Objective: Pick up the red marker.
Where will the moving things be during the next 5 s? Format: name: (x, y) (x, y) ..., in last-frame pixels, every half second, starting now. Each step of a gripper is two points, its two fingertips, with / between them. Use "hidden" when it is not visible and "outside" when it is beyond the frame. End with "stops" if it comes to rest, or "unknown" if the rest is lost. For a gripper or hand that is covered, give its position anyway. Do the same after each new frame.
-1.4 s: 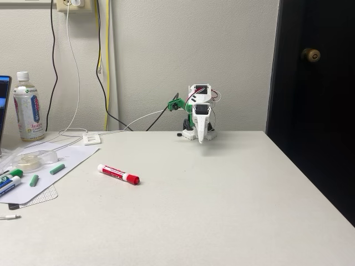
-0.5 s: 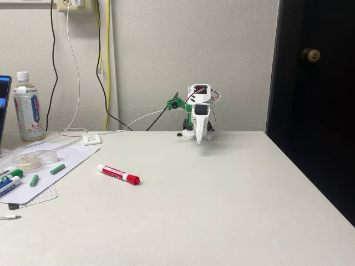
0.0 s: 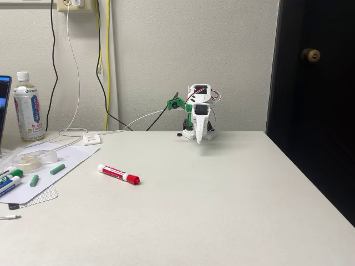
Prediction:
white robot gripper: (199, 143)/(199, 141) (199, 143)/(199, 141) (198, 143)/(198, 140) (198, 139)/(198, 137) (197, 127)/(197, 126) (191, 111)/(193, 111) (183, 103)/(185, 106) (167, 106)/(172, 110) (146, 114)/(154, 118) (131, 123)/(141, 126) (126, 134)/(137, 135)

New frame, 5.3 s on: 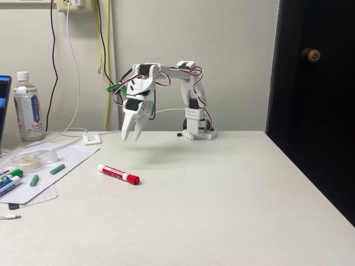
white robot gripper: (124, 140)/(135, 140) (116, 148)/(129, 148) (111, 156)/(125, 156) (113, 168)/(126, 166) (108, 167)/(121, 167) (109, 169)/(121, 169) (111, 170)/(122, 169) (113, 170)/(123, 169) (114, 172)/(124, 171) (117, 173)/(125, 172) (120, 174)/(127, 172)

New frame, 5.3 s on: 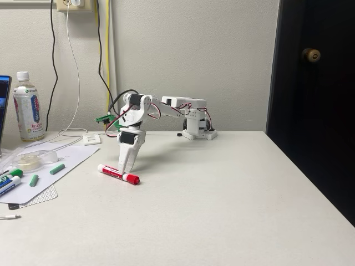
red marker: (119, 175) (123, 172) (123, 171) (123, 157) (123, 140) (123, 122) (136, 94) (165, 72) (190, 58) (199, 47) (197, 55)
white robot gripper: (121, 175)/(128, 172) (123, 176)/(131, 172) (126, 175)/(132, 171) (127, 161)/(132, 159) (127, 144)/(132, 143) (127, 126)/(133, 127) (141, 96)/(146, 99) (171, 71)/(175, 76) (196, 56)/(197, 63) (204, 43)/(204, 50) (203, 52)/(203, 58)

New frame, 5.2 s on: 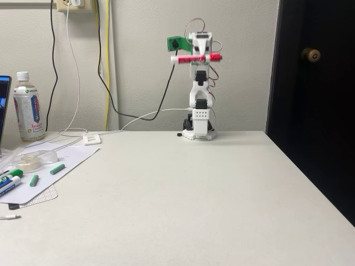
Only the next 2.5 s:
red marker: (196, 58) (196, 78) (198, 86) (199, 91) (200, 97) (201, 100)
white robot gripper: (202, 55)/(202, 61) (203, 76)/(203, 82) (205, 82)/(205, 89) (205, 88)/(205, 94) (206, 93)/(206, 100) (207, 97)/(207, 104)

